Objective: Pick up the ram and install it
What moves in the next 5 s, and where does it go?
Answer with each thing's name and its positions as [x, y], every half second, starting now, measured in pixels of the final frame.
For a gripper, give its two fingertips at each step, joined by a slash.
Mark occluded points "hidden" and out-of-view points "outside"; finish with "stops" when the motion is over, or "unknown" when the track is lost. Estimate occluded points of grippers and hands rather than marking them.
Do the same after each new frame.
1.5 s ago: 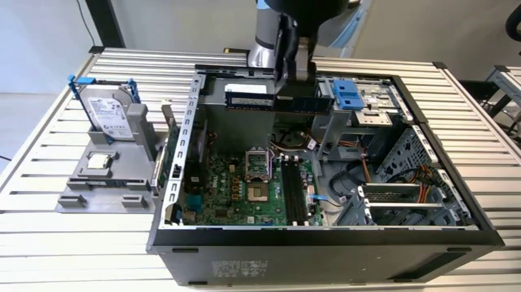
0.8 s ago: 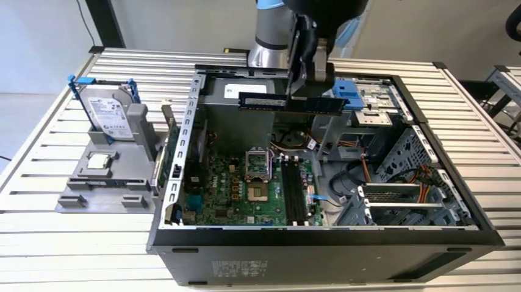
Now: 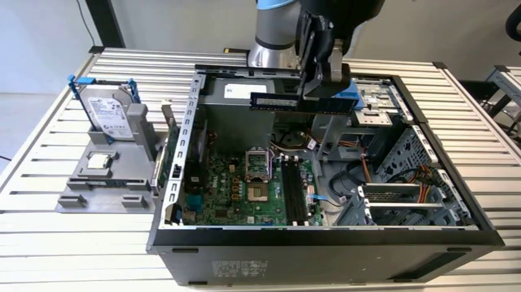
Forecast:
blue RAM stick: [303, 104] [304, 106] [305, 107] [307, 109] [309, 111] [315, 115] [320, 118] stops
gripper: [304, 106]/[304, 106] [306, 106]/[306, 106] [306, 106]/[306, 106] [306, 109]/[306, 109] [311, 114]/[311, 114] [317, 118]/[317, 118] [320, 119]/[320, 119] stops

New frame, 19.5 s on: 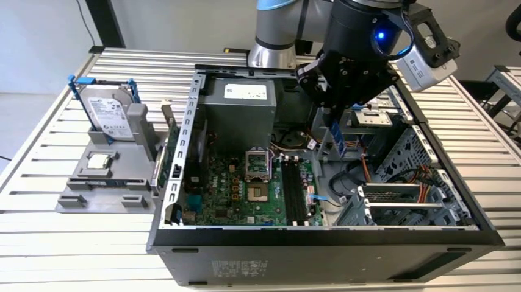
blue RAM stick: [331, 124] [331, 124] [331, 125] [331, 125] [331, 126] [330, 126] [330, 127] [329, 129] [328, 132] stops

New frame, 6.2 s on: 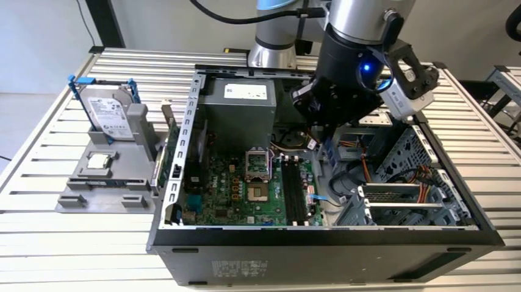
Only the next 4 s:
blue RAM stick: [325, 141] [324, 145] [323, 148] [321, 151] [319, 154] [317, 157] [316, 161] [314, 164] [313, 167]
gripper: [324, 138]/[324, 138] [323, 141]/[323, 141] [321, 145]/[321, 145] [320, 148]/[320, 148] [319, 151]/[319, 151] [318, 155]/[318, 155] [316, 158]/[316, 158] [315, 161]/[315, 161] [313, 163]/[313, 163]

